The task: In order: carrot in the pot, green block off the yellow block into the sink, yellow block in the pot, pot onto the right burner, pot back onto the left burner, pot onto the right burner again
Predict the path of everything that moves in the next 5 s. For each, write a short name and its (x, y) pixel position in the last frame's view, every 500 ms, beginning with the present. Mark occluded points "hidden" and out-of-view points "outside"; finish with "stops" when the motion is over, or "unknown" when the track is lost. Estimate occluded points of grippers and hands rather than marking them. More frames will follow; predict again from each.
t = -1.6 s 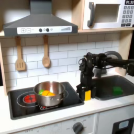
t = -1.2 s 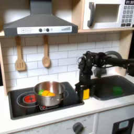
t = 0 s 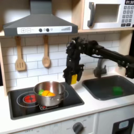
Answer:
yellow block: (73, 79) (66, 81) (59, 82) (55, 86) (51, 89) (53, 92) (54, 95) (54, 95) (54, 94) (55, 95) (56, 95)
gripper: (72, 80) (64, 81) (57, 83) (51, 88) (49, 89) (50, 91) (50, 91) (52, 90) (52, 90) (53, 91) (53, 93)

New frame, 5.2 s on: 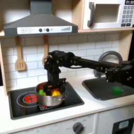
yellow block: (56, 95) (65, 94) (73, 91) stops
steel pot: (51, 94) (61, 93) (69, 91) (70, 90) stops
toy carrot: (49, 93) (58, 92) (67, 89) (68, 89) stops
gripper: (55, 94) (65, 91) (72, 90) (74, 89) (73, 87) (72, 81) (82, 79) (95, 88) (104, 98) (105, 99) (105, 99)

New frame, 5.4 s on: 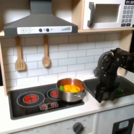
gripper: (105, 99) (104, 99) (105, 101) (108, 104) (111, 107) (115, 110) (117, 114) (117, 114) (117, 114) (112, 115) (107, 110)

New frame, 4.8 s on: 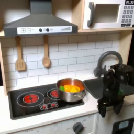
gripper: (109, 113) (103, 103) (94, 93) (84, 86) (78, 77) (73, 67) (65, 57) (59, 49) (58, 42) (53, 39) (52, 38)

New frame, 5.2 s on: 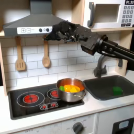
gripper: (52, 36) (51, 35) (48, 37) (47, 35) (46, 35) (50, 36) (56, 44) (66, 58) (75, 70) (82, 80) (89, 86)

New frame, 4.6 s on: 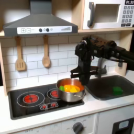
gripper: (83, 81) (89, 87) (89, 88) (89, 88) (91, 87) (94, 87) (96, 89) (98, 88) (92, 77) (83, 77) (77, 80)

